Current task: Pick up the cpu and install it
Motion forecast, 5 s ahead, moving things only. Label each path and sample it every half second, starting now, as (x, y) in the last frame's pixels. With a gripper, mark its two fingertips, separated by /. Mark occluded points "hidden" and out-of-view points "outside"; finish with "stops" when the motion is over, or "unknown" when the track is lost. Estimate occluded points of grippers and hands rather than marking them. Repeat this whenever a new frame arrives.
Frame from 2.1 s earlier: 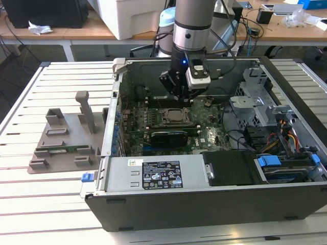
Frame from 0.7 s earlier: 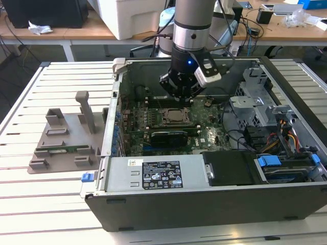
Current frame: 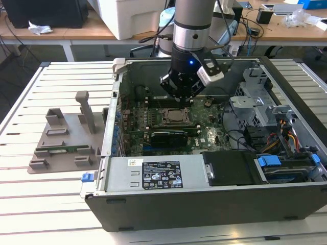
gripper: (179, 107)/(179, 107) (179, 107)/(179, 107) (179, 107)/(179, 107) (180, 107)/(179, 107) (179, 107)/(179, 107) (179, 107)/(179, 107) (179, 107)/(179, 107) (174, 107)/(174, 107) (168, 107)/(168, 107) stops

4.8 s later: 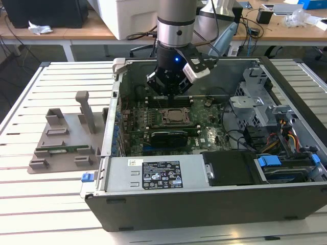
gripper: (167, 105)/(167, 105) (167, 103)/(167, 103) (167, 102)/(167, 102) (167, 102)/(167, 102) (167, 101)/(166, 101) (164, 101)/(164, 101) (158, 100)/(158, 100) (151, 98)/(151, 98) (148, 95)/(148, 95) (148, 93)/(148, 93) (155, 93)/(154, 93)

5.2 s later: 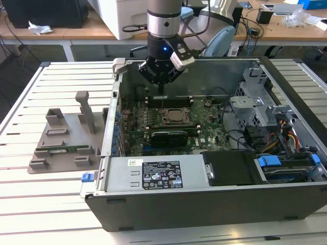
thin metal CPU socket lever: (163, 103) (169, 103) (172, 104) (172, 104) (172, 104) (172, 104) (172, 104) (172, 104) (173, 105) (173, 107) (174, 108)
gripper: (159, 93)/(158, 93) (162, 93)/(162, 93) (163, 96)/(163, 96) (163, 99)/(163, 99) (164, 101)/(164, 101) (167, 102)/(167, 102) (167, 103)/(166, 103) (163, 103)/(163, 103) (165, 104)/(164, 104) (170, 105)/(170, 105) (175, 105)/(174, 105)

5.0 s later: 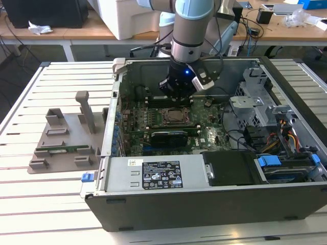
gripper: (175, 105)/(174, 105) (176, 106)/(176, 106) (177, 107)/(177, 107) (178, 108)/(177, 108) (177, 108)/(177, 108) (178, 106)/(178, 106) (178, 107)/(178, 107) (179, 111)/(179, 111) (180, 115)/(179, 115) (180, 112)/(180, 112) (181, 104)/(181, 104)

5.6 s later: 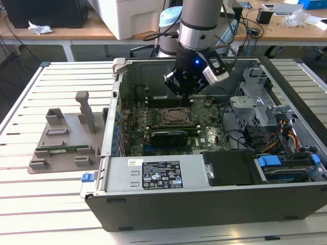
gripper: (181, 104)/(181, 104) (181, 104)/(181, 104) (181, 106)/(181, 106) (180, 114)/(179, 114) (173, 120)/(173, 120) (168, 123)/(168, 123) (174, 124)/(174, 124) (183, 123)/(183, 123) (183, 121)/(183, 121) (177, 122)/(176, 122) (166, 125)/(166, 125)

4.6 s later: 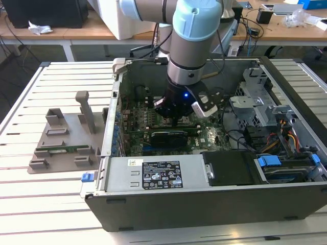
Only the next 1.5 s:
gripper: (174, 123)/(173, 123) (165, 125)/(165, 125) (162, 123)/(161, 123) (160, 123)/(160, 123)

